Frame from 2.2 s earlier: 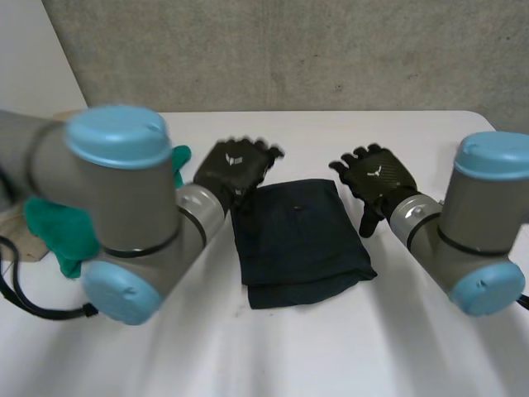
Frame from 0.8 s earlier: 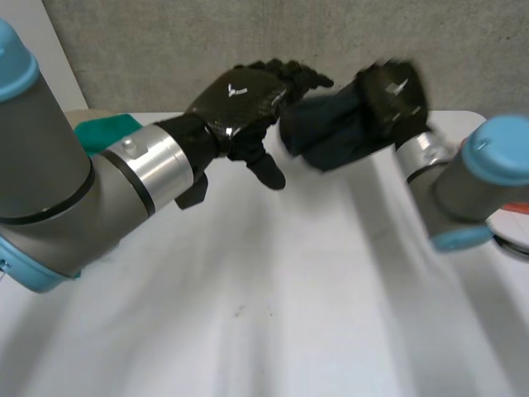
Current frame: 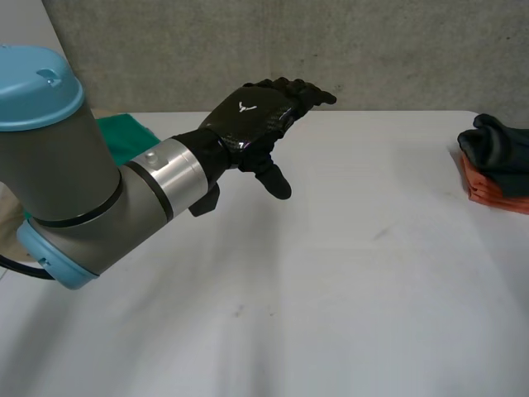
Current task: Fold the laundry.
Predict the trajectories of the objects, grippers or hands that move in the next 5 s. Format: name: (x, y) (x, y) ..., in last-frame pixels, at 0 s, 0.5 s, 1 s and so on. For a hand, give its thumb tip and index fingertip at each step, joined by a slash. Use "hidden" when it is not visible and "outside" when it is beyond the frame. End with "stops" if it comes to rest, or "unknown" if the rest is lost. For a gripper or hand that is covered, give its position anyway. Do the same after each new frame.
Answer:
green towel: (105, 187) (105, 187) (107, 187) (153, 207) (227, 242) (287, 269) (287, 269) (287, 259) (265, 221) (231, 211) (252, 170)
left robot hand: (285, 194)/(334, 100) (233, 93)/(267, 29) (149, 126)/(166, 80) (133, 190)/(147, 142) (175, 214)/(197, 156) (208, 243)/(239, 180) (212, 279)/(248, 236) (231, 247)/(257, 210) (215, 157)/(232, 116) (186, 121)/(195, 82) (172, 75)/(179, 38)
right robot hand: outside outside (403, 257)/(362, 189) (405, 263)/(364, 194) (410, 274)/(368, 203) (411, 291)/(367, 217) (401, 327)/(354, 251) (409, 298)/(373, 231) (400, 177)/(375, 125) (332, 181)/(313, 113) (391, 164)/(376, 126)

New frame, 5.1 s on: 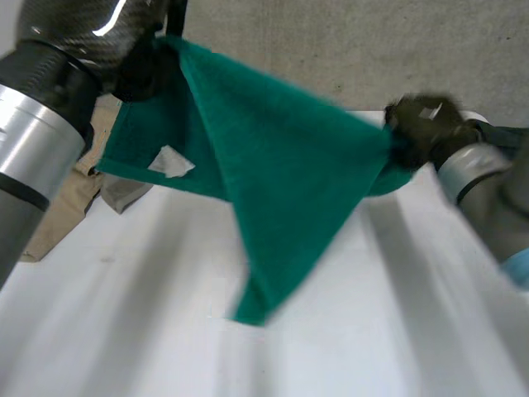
green towel: (256, 161) (277, 256) (289, 254) (300, 252) (306, 218) (285, 58) (287, 197) (285, 188) (287, 174) (289, 158) (291, 142)
left robot hand: (169, 66)/(175, 29) (195, 187)/(204, 157) (184, 199)/(193, 171) (173, 212)/(182, 185) (158, 192)/(169, 167) (132, 43)/(144, 17) (171, 242)/(182, 205) (159, 233)/(163, 202) (158, 211)/(161, 182) (160, 186)/(164, 158) (162, 161)/(167, 133)
right robot hand: (403, 160)/(388, 128) (314, 217)/(289, 151) (370, 216)/(345, 166) (426, 216)/(400, 180) (474, 184)/(450, 160) (488, 26)/(479, 0) (416, 234)/(402, 210) (427, 227)/(413, 204) (429, 206)/(416, 183) (428, 182)/(416, 159) (427, 157)/(417, 135)

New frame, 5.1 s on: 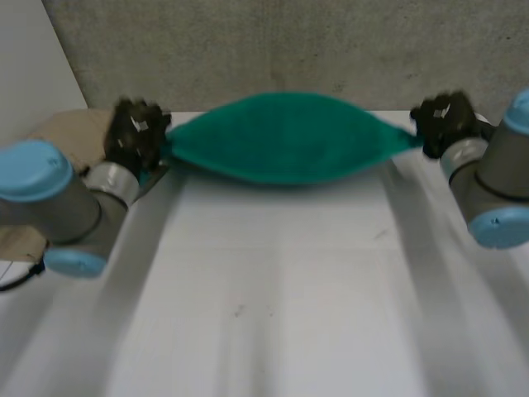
green towel: (291, 139) (299, 246) (302, 236) (306, 229) (311, 227) (316, 224) (300, 235) (292, 242) (275, 237) (269, 243) (267, 245)
left robot hand: (162, 156)/(168, 128) (148, 295)/(175, 265) (186, 219)/(202, 195) (195, 205)/(217, 153) (187, 205)/(210, 133) (176, 195)/(191, 113) (177, 199)/(192, 115) (218, 225)/(241, 148) (200, 215)/(217, 136) (243, 223)/(261, 143) (259, 223)/(289, 142)
right robot hand: (427, 152)/(417, 131) (496, 278)/(464, 252) (461, 215)/(442, 193) (449, 238)/(428, 188) (406, 242)/(382, 188) (333, 212)/(309, 177) (300, 233)/(265, 182) (350, 264)/(322, 217) (272, 262)/(252, 238) (293, 250)/(276, 184) (302, 270)/(278, 197)

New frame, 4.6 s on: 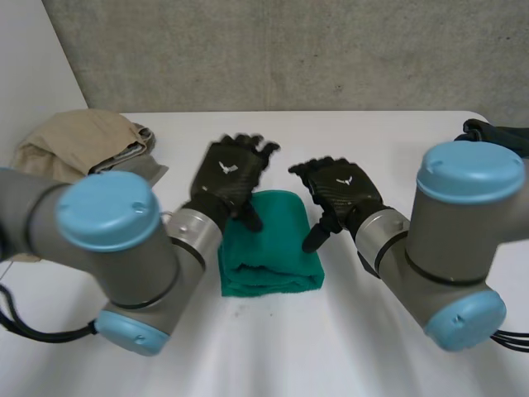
dark folded garment: (501, 160) (501, 160) (501, 160) (501, 160) (501, 160) (501, 160) (501, 160) (501, 160) (501, 160) (501, 166) (501, 172)
green towel: (269, 245) (267, 245) (264, 246) (265, 245) (266, 244) (266, 243) (266, 242) (281, 176) (462, 103) (505, 112) (504, 141)
left robot hand: (257, 227)/(277, 147) (260, 222)/(292, 141) (263, 218)/(308, 134) (261, 220)/(305, 136) (260, 222)/(303, 139) (258, 221)/(301, 139) (256, 220)/(299, 138) (253, 209)/(296, 124) (252, 207)/(295, 122) (241, 167)/(280, 69) (229, 116)/(261, 3)
right robot hand: (308, 247)/(291, 170) (300, 276)/(275, 203) (293, 305)/(259, 237) (289, 283)/(263, 228) (285, 261)/(267, 220) (289, 268)/(267, 222) (293, 276)/(267, 224) (307, 186)/(289, 149) outside outside outside

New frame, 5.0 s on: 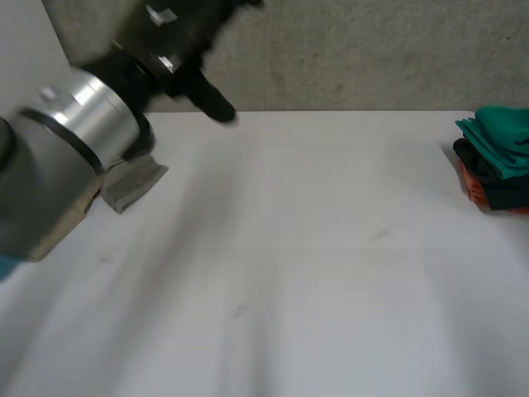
khaki shorts: (66, 175) (66, 175) (87, 156) (211, 208) (281, 241) (278, 230) (276, 211) (260, 206) (260, 214) (258, 207) (267, 192)
left robot hand: (229, 116)/(261, 3) (69, 182)/(82, 127) (100, 116)/(107, 83) (178, 189)/(195, 131) (220, 247)/(238, 193) (201, 256)/(212, 228) (180, 219)/(192, 191) (173, 203)/(186, 160) (190, 249)/(203, 200) (222, 273)/(235, 233) (214, 222)/(226, 185)
right robot hand: outside (354, 268)/(316, 194) (360, 270)/(324, 196) (395, 252)/(370, 172) (394, 243)/(378, 178) (359, 207)/(346, 170) (370, 174)/(355, 128) (374, 228)/(341, 175) (351, 218)/(325, 187) (355, 210)/(333, 180) (368, 180)/(349, 149)

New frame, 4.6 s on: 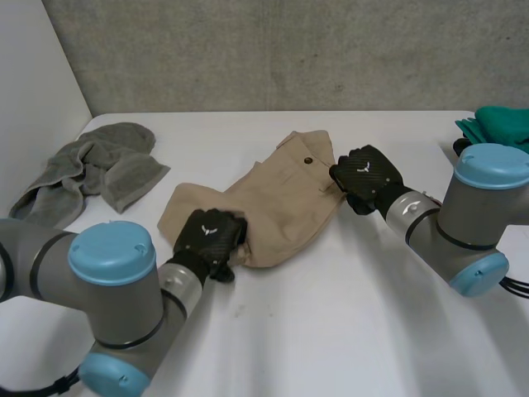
khaki shorts: (258, 205) (269, 188) (281, 171) (278, 110) (277, 158) (284, 261) (284, 283) (290, 289) (295, 294) stops
left robot hand: (229, 277)/(242, 238) (210, 209)/(222, 172) (191, 140)/(202, 106) (164, 55)/(174, 33) (168, 191)/(189, 161) (189, 308)/(223, 257) (190, 298)/(219, 243) (193, 329)/(214, 281) (196, 373)/(221, 320) (195, 394)/(219, 362) (215, 387)/(237, 347)
right robot hand: (357, 208)/(335, 179) (371, 173)/(352, 142) (385, 137)/(370, 105) (400, 69)/(389, 41) (402, 172)/(382, 140) (416, 309)/(379, 270) (422, 319)/(382, 278) (420, 307)/(383, 263) (428, 332)/(387, 280) (432, 371)/(386, 313) (432, 364)/(386, 313)

